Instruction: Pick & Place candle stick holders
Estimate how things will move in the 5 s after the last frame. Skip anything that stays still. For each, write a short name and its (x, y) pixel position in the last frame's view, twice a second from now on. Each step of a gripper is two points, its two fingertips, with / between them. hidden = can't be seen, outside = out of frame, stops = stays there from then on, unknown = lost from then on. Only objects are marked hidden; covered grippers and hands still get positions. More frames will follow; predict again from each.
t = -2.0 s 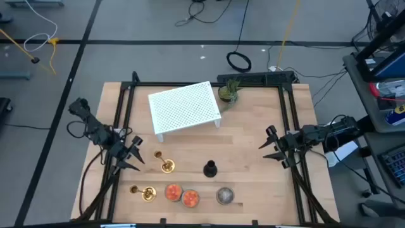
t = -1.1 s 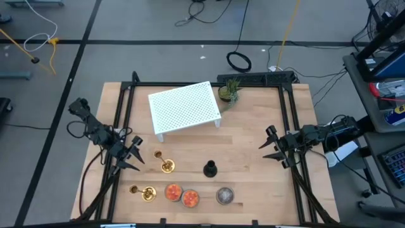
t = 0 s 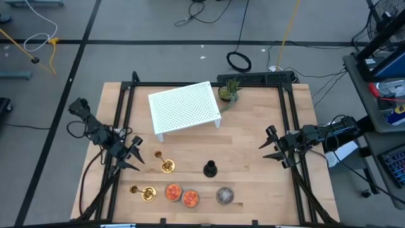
robot's left gripper: (144, 165)/(140, 171) (144, 165)/(140, 171) (144, 165)/(140, 171) (144, 165)/(140, 171) (144, 165)/(140, 171) (144, 165)/(140, 171) (144, 165)/(140, 171) (144, 165)/(140, 171) (144, 165)/(139, 171) (145, 164)/(141, 170) (137, 157)/(133, 164)

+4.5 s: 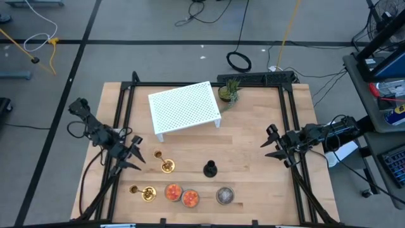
gold candlestick holder: (165, 162) (165, 162) (165, 162) (165, 162) (165, 162) (165, 162) (165, 162) (165, 161) (168, 148) (165, 116) (157, 97)
robot's left gripper: (145, 164)/(141, 170) (137, 157)/(133, 164) (136, 152)/(132, 159) (150, 141)/(148, 148) (158, 148)/(156, 155) (163, 152)/(162, 159) (164, 157)/(162, 164) (163, 158)/(163, 158) (167, 147)/(167, 148) (162, 108)/(163, 109) (155, 87)/(155, 87)

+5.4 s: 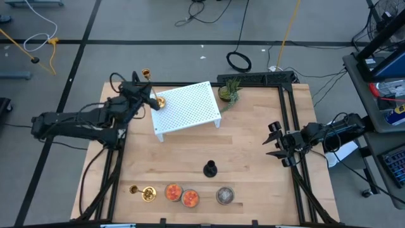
black candlestick holder: (210, 169) (210, 169) (210, 169) (210, 169) (210, 169) (210, 169) (210, 169) (210, 167) (208, 160) (203, 140) (197, 106)
robot's left gripper: (152, 82)/(152, 82) (154, 81)/(156, 82) (153, 82)/(158, 84) (151, 85)/(156, 88) (158, 98)/(162, 103) (160, 106)/(163, 111) (160, 106)/(163, 111) (160, 106)/(163, 111) (160, 108)/(164, 113) stops
robot's right gripper: (265, 154)/(262, 146) (264, 155)/(260, 147) (262, 154)/(259, 146) (255, 147)/(253, 140) (241, 153)/(240, 145) (221, 163)/(220, 155) (210, 173)/(208, 166) (206, 168)/(205, 163) (204, 158)/(203, 158) (199, 137)/(199, 136) (194, 103)/(194, 103)

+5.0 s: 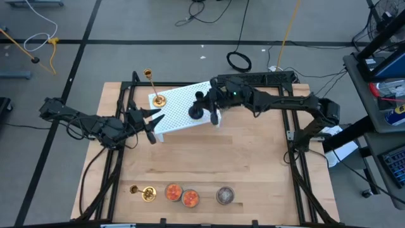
black candlestick holder: (197, 106) (200, 95) (202, 87) stops
robot's left gripper: (162, 109)/(165, 115) (162, 110)/(165, 115) (162, 110)/(165, 115) (162, 110)/(165, 115) (165, 117)/(167, 123) (164, 136)/(163, 142) (150, 158)/(148, 164) (143, 173)/(140, 178) (144, 182)/(140, 187) (144, 190)/(139, 195) (147, 192)/(144, 196)
robot's right gripper: (194, 103)/(194, 103) (198, 85)/(199, 85) (198, 83)/(198, 82) (198, 83)/(199, 81) (198, 86)/(200, 79) (202, 87)/(204, 79) (209, 95)/(211, 87) (214, 108)/(214, 98) (214, 114)/(214, 103) stops

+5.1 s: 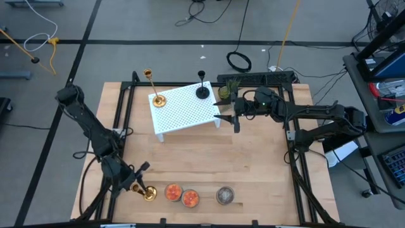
gold candlestick holder: (144, 191) (157, 179) (171, 163) (191, 152) (197, 148) (199, 145) (201, 140) (204, 130) (189, 116) (183, 92) (183, 90)
robot's left gripper: (147, 193)/(145, 195) (160, 180)/(159, 180) (174, 160)/(174, 161) (195, 152)/(195, 152) (206, 144)/(206, 145) (204, 141)/(204, 142) (202, 135)/(204, 141) (177, 128)/(182, 134) (171, 124)/(176, 130) (169, 123)/(174, 129) (160, 123)/(163, 130)
robot's right gripper: (214, 114)/(214, 104) (214, 114)/(214, 104) (207, 139)/(205, 129) (197, 150)/(196, 139) (197, 149)/(196, 141) (196, 140)/(196, 139) (196, 136)/(196, 136) (203, 123)/(203, 122) (184, 106)/(184, 106) (178, 83)/(178, 83) (179, 81)/(179, 80)

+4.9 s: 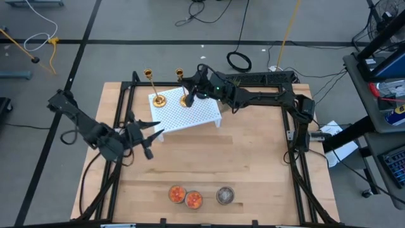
robot's left gripper: (161, 122)/(165, 129) (155, 122)/(158, 129) (155, 122)/(158, 128) (155, 123)/(158, 130) (155, 123)/(158, 130) (155, 123)/(158, 130) (155, 123)/(158, 130) (155, 123)/(158, 130) (155, 123)/(158, 130) (156, 125)/(158, 132) (166, 141)/(168, 147)
robot's right gripper: (179, 80)/(179, 80) (177, 80)/(178, 80) (177, 77)/(178, 76) (176, 82)/(176, 81) (176, 84)/(177, 81) (175, 84)/(177, 81) (176, 85)/(179, 80) (175, 89)/(179, 83) (182, 89)/(186, 83) (192, 105)/(194, 98) (213, 132)/(214, 126)

